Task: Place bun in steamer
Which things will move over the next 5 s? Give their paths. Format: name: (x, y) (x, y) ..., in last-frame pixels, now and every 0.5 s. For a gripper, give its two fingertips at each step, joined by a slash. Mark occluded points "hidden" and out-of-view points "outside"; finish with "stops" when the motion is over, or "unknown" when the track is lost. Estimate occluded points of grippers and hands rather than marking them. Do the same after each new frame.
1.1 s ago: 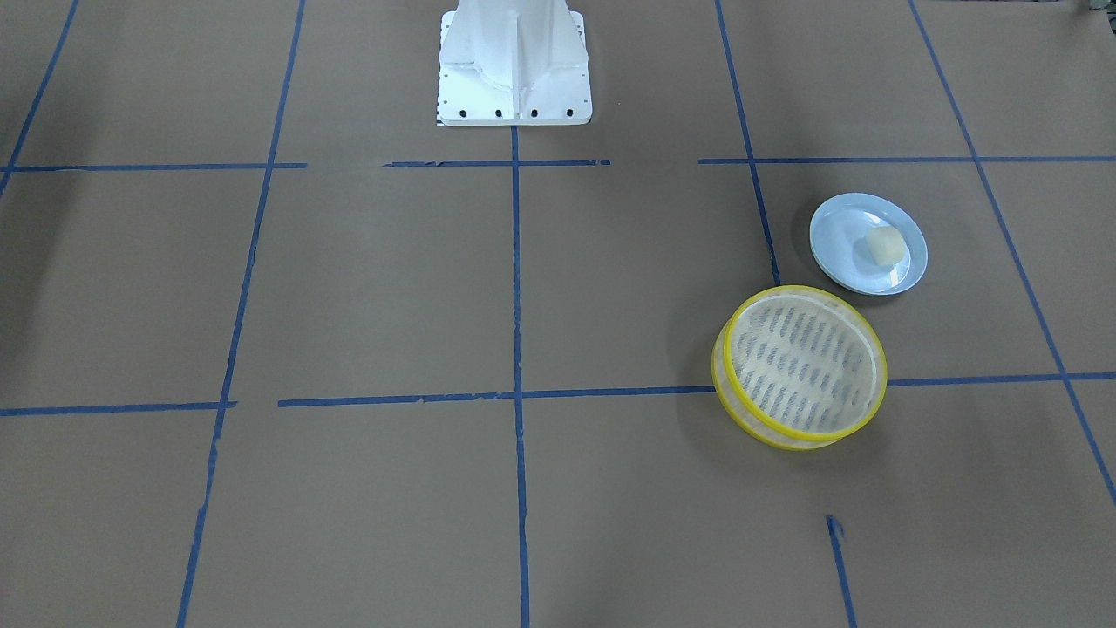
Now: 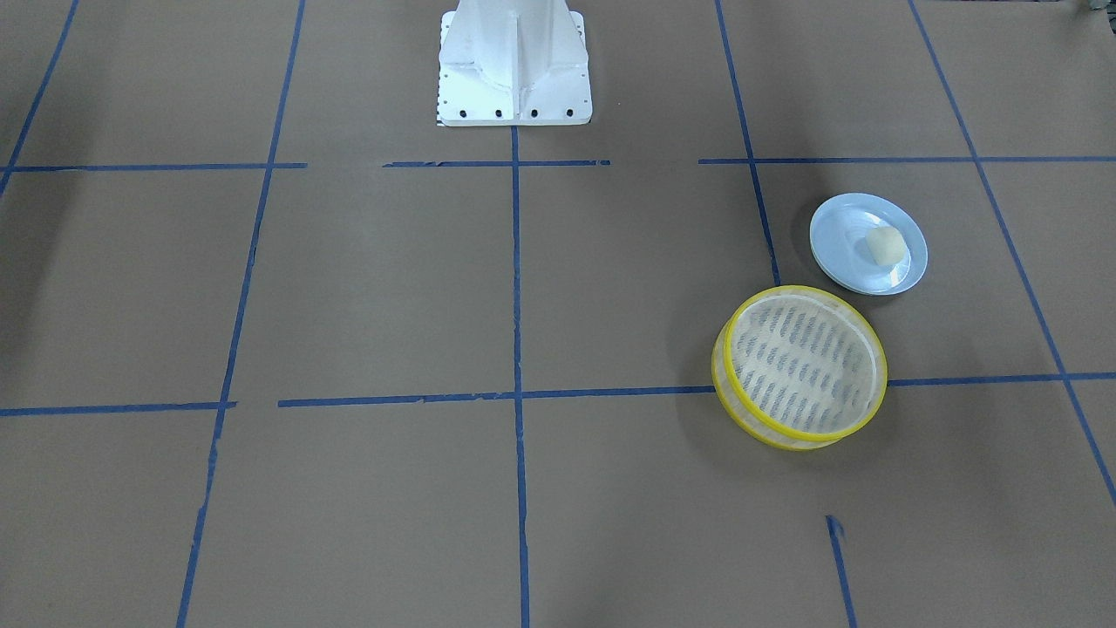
white bun: (886, 246) (886, 246) (886, 246) (886, 246) (886, 246) (886, 246) (886, 246) (884, 251) (882, 262) (861, 300) (828, 354)
robot's left gripper: outside (1114, 244)/(1059, 245) (998, 242)/(949, 249) (953, 241)/(905, 250) (918, 236)/(873, 245) (907, 240)/(868, 249) (902, 243)/(864, 251) (887, 249)/(867, 253) (875, 253)/(871, 253) (852, 320)/(848, 320) (819, 356)/(814, 357)

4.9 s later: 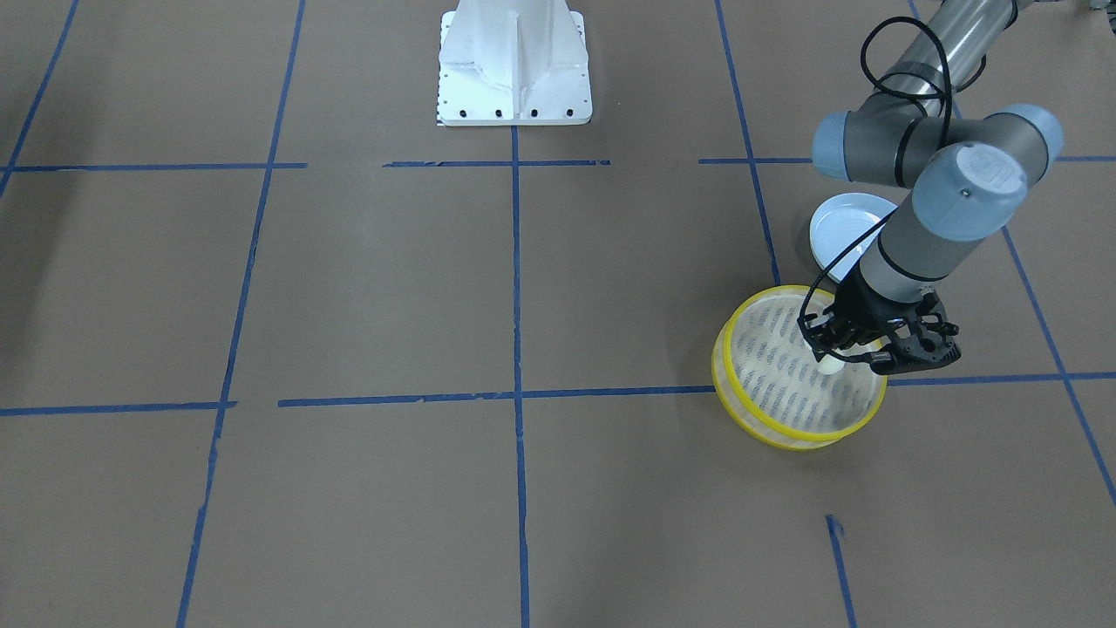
white bun: (830, 354) (810, 350) stops
robot's left gripper: (823, 355)/(818, 355) (801, 355)/(792, 356) (803, 352)/(788, 354) (808, 351)/(788, 353) (814, 350)/(786, 353) (822, 349)/(783, 353) (913, 350)/(848, 357) outside/(1041, 316) outside outside outside

